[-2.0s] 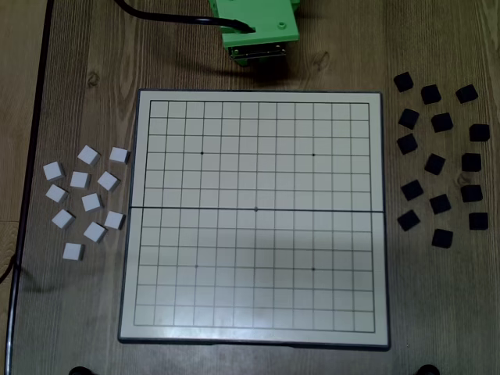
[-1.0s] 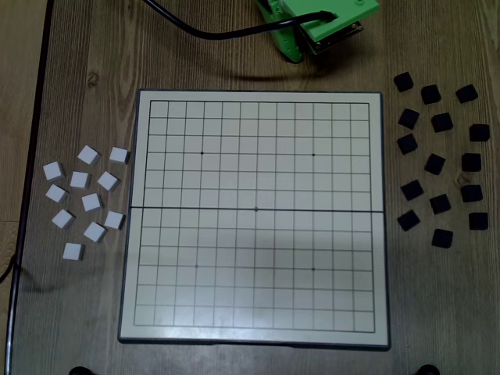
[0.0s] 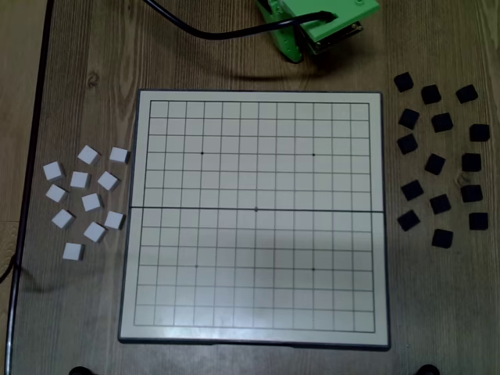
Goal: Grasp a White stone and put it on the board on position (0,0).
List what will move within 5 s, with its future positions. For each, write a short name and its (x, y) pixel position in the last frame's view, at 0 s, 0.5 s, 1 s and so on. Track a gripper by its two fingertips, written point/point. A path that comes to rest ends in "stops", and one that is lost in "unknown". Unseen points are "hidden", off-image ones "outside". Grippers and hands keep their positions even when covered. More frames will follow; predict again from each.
gripper: (270, 29)/(271, 29) (270, 29)/(271, 29) (268, 27)/(269, 26) (246, 17)/(247, 17) (163, 51)/(163, 51) (86, 94)/(86, 94) (80, 114)/(80, 114) (80, 124)/(80, 124) (84, 140)/(89, 137) (84, 141)/(93, 136) (79, 148)/(89, 141)

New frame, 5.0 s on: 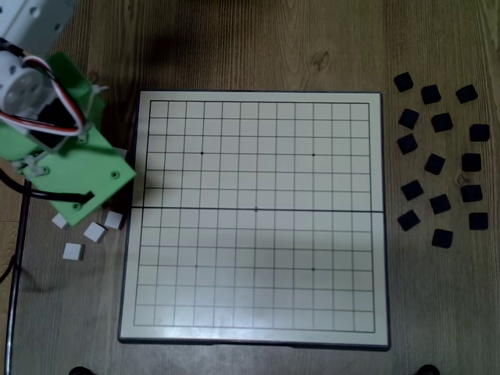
gripper: (79, 148)/(89, 141) (71, 155)/(82, 146) (83, 150)/(94, 142) (82, 154)/(93, 145) (83, 158)/(89, 153) (84, 156)/(86, 155) (90, 155)/(91, 154) (84, 139)/(86, 139) (165, 124)/(167, 124) (225, 127)/(227, 127) (233, 133)/(236, 133)

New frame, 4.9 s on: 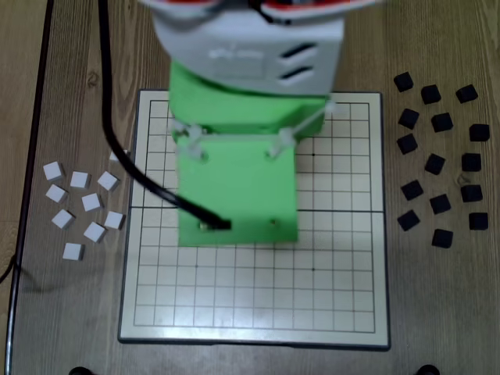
gripper: (233, 127)/(235, 127) (234, 180)/(236, 180) (237, 182)/(238, 182) (237, 194)/(239, 194) (238, 190)/(240, 191) (238, 193)/(240, 193) (238, 191)/(244, 191) (243, 192)/(253, 192) (236, 180)/(246, 179) (234, 179)/(239, 179) (234, 177)/(235, 177)

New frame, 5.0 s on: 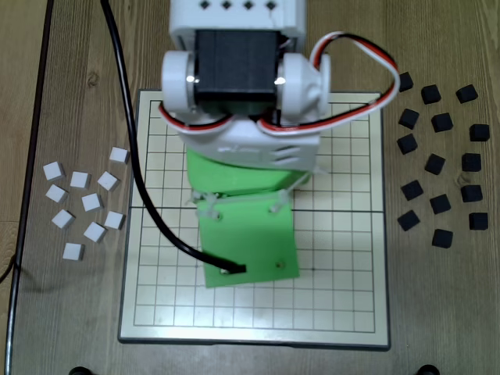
gripper: (234, 177)/(235, 177) (244, 104)/(245, 104) (246, 32)/(247, 32) (246, 22)/(246, 22) (246, 24)/(247, 24) (246, 27)/(247, 27) stops

